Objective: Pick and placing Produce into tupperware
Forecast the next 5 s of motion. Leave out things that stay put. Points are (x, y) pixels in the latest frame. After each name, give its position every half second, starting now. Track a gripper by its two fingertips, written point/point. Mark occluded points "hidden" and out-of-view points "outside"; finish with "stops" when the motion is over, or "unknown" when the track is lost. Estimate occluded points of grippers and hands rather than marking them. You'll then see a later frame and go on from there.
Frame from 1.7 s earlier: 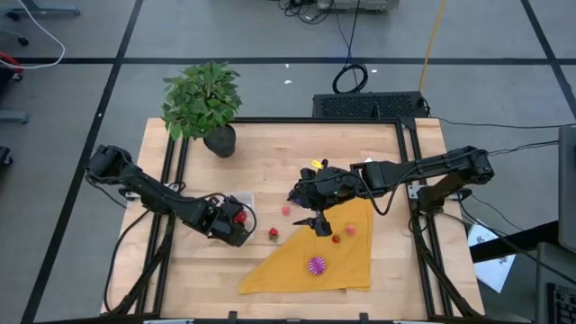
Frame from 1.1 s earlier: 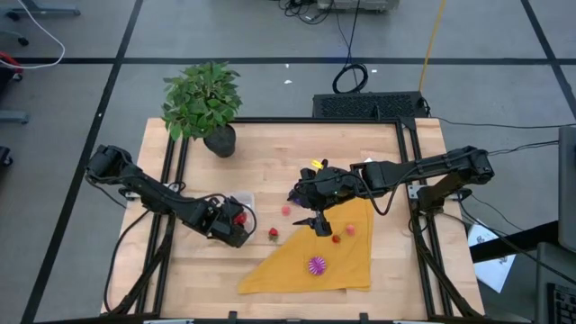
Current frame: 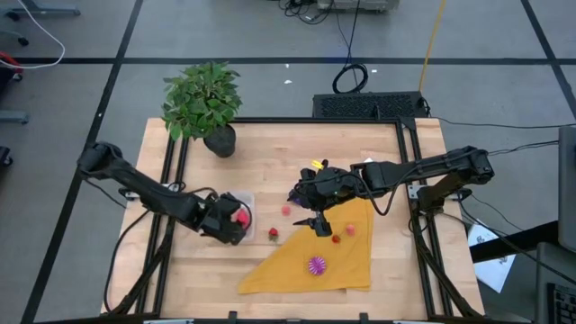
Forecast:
robot's left gripper: (235, 211)/(244, 223) (230, 217)/(235, 230) (220, 233)/(218, 252) (210, 243)/(204, 265) stops
robot's right gripper: (293, 224)/(288, 201) (295, 225)/(291, 203) (297, 217)/(297, 196) (295, 201)/(300, 184) (293, 194)/(298, 176) (294, 192)/(300, 176) (294, 197)/(300, 182) (292, 197)/(300, 182) (293, 202)/(300, 188) (291, 204)/(298, 190) (291, 207)/(297, 193)

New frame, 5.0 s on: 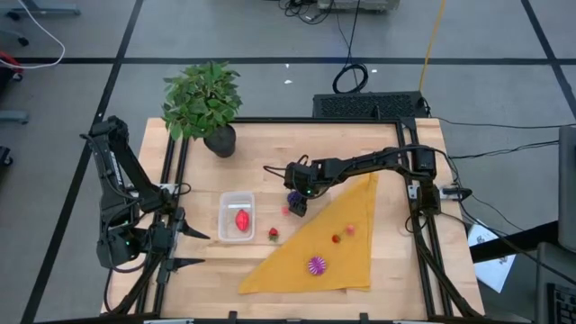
purple toy grapes: (294, 197) (294, 197) (294, 197) (285, 202) (277, 212) (272, 220) (270, 227) (268, 234) stops
robot's left gripper: (210, 240)/(206, 262) (210, 240)/(206, 262) (210, 240)/(206, 262) (210, 240)/(206, 262) (223, 229)/(223, 250) (243, 222)/(245, 241) (255, 223)/(258, 241) (264, 221)/(266, 240) (269, 223)/(271, 242) stops
robot's right gripper: (291, 207)/(297, 193) (290, 204)/(295, 194) (290, 204)/(294, 194) (282, 206)/(284, 195) (274, 221)/(274, 209) (270, 234)/(266, 219) (266, 241)/(262, 226) stops

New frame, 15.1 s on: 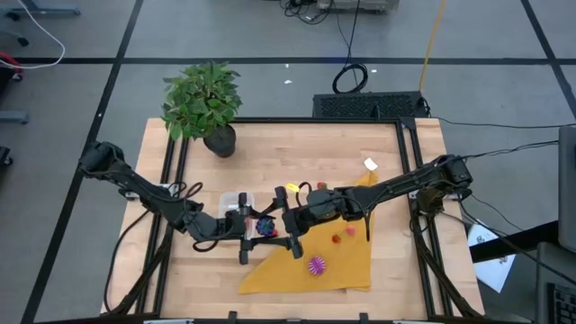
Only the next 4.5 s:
purple toy grapes: (265, 226) (265, 226) (265, 227) (263, 224) (244, 220) (226, 215) (220, 209) (227, 207) stops
robot's left gripper: (276, 219)/(277, 236) (276, 219)/(277, 236) (276, 219)/(277, 236) (274, 217)/(275, 234) (254, 212)/(258, 227) (228, 208)/(234, 221) (227, 202)/(234, 212) (234, 202)/(241, 212) (232, 201)/(239, 211) (233, 206)/(239, 215)
robot's right gripper: (260, 241)/(254, 217) (260, 240)/(254, 216) (261, 236)/(257, 211) (262, 231)/(258, 207) (266, 230)/(263, 205) (266, 229)/(264, 204) (266, 229)/(264, 204) (267, 227)/(265, 203) stops

